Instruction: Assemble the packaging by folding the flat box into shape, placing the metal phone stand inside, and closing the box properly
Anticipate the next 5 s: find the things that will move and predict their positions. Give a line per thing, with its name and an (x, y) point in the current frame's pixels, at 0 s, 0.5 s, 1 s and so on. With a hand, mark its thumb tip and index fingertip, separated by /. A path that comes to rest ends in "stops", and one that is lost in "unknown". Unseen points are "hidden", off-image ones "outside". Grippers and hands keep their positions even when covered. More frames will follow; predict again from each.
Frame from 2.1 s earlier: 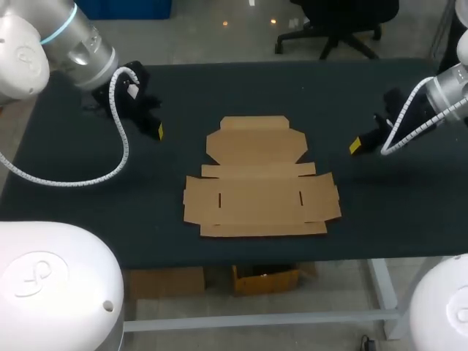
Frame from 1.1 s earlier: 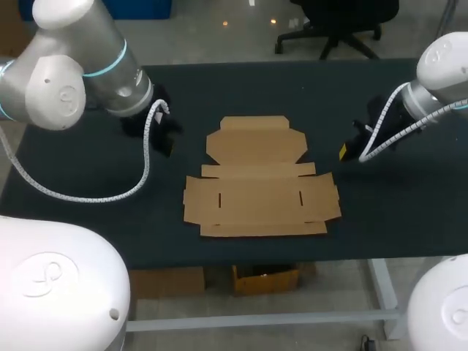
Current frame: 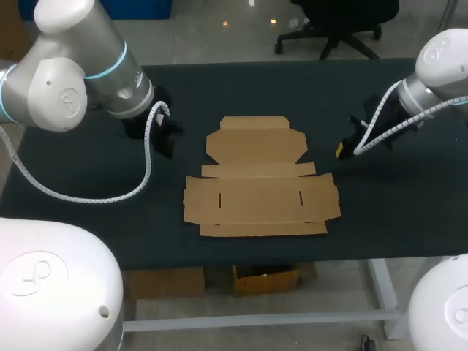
robot's left gripper: (169, 150) (176, 160) (180, 161) (181, 161) (184, 160) (190, 163) (191, 165) (195, 165) stops
robot's right gripper: (344, 155) (340, 161) (339, 165) (336, 165) (330, 164) (327, 163) (327, 165) (325, 167) (324, 169) (323, 171) (320, 169)

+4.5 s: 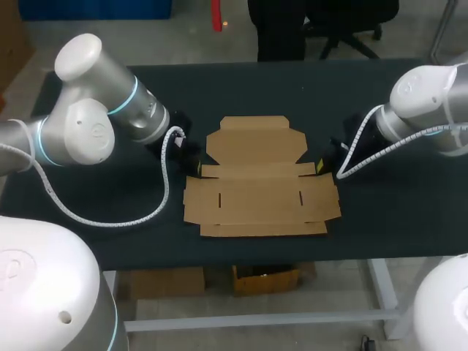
human hand: outside outside outside outside outside outside (431, 10)/(437, 13) (438, 15)/(443, 18) (443, 14)/(446, 18) (440, 13)/(444, 18) (434, 12)/(438, 18)

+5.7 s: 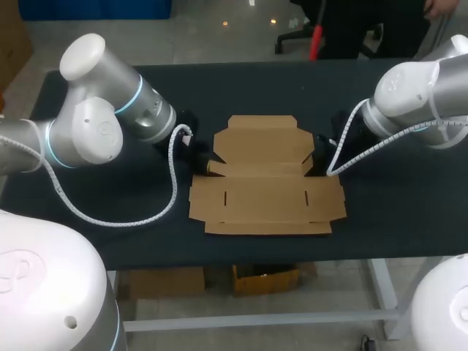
human hand: (426, 12)/(430, 18) (398, 10)/(403, 15) outside outside outside (407, 15)/(411, 21) (423, 11)/(428, 18) (412, 7)/(417, 11) outside outside outside
robot's left gripper: (205, 167) (208, 165) (211, 166) (215, 167) (219, 166) (223, 165) (224, 165) (226, 166) (228, 166) stops
robot's right gripper: (314, 167) (314, 168) (314, 168) (314, 168) (314, 168) (313, 167) (312, 167) (309, 167) (308, 166) (305, 166) (302, 166)

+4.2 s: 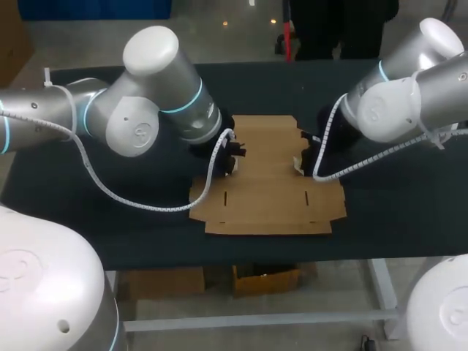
human hand: outside outside outside outside outside outside (414, 4)/(420, 7) (424, 8)/(429, 11) (435, 11)/(439, 15) (439, 13)/(443, 18) (435, 11)/(440, 16)
robot's left gripper: (229, 167) (230, 167) (233, 167) (233, 168) (233, 169) (228, 166) (210, 164) (194, 166) (179, 176) (170, 194) (165, 218)
robot's right gripper: (306, 165) (304, 166) (302, 167) (301, 169) (300, 170) (306, 166) (328, 170) (342, 169) (354, 178) (367, 196) (372, 216)

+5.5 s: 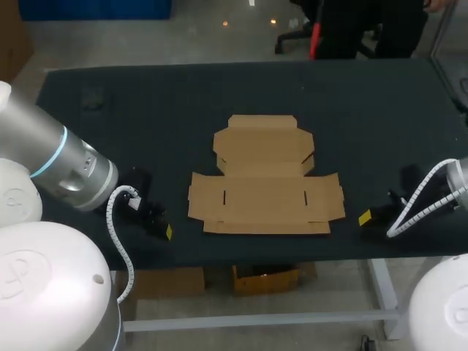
human hand: (426, 7)/(431, 11) (435, 5)/(441, 10) (437, 6)/(442, 11) (438, 8)/(444, 12) (441, 9)/(446, 14) (440, 8)/(445, 13) (435, 7)/(440, 12) (430, 6)/(435, 10) (431, 7)/(437, 10) (435, 7)/(440, 10) (435, 7)/(441, 12)
robot's left gripper: (165, 232) (167, 236) (176, 234) (180, 229) (183, 235) (183, 235) (181, 237) (181, 238) (183, 236) stops
robot's right gripper: (367, 222) (363, 223) (358, 224) (354, 224) (353, 225) (353, 224) (351, 224) (345, 227) (341, 225) (339, 228) (336, 229)

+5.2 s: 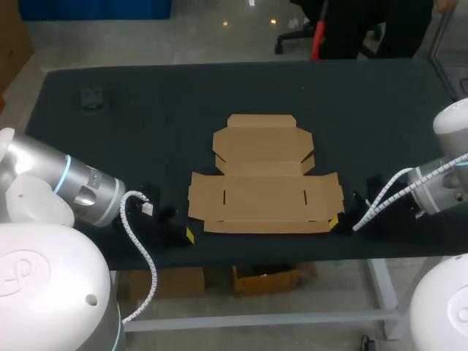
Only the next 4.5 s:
human hand: (435, 8)/(440, 12) (435, 7)/(440, 12) (435, 8)/(440, 12) (438, 11)/(443, 15) (441, 9)/(446, 13) (426, 4)/(431, 7) (399, 2)/(405, 4) (411, 4)/(417, 7) (426, 6)/(431, 9) (441, 8)/(445, 11)
robot's left gripper: (187, 238) (189, 236) (193, 233) (191, 230) (197, 229) (200, 230) (199, 231) (200, 230) (200, 229) (202, 227)

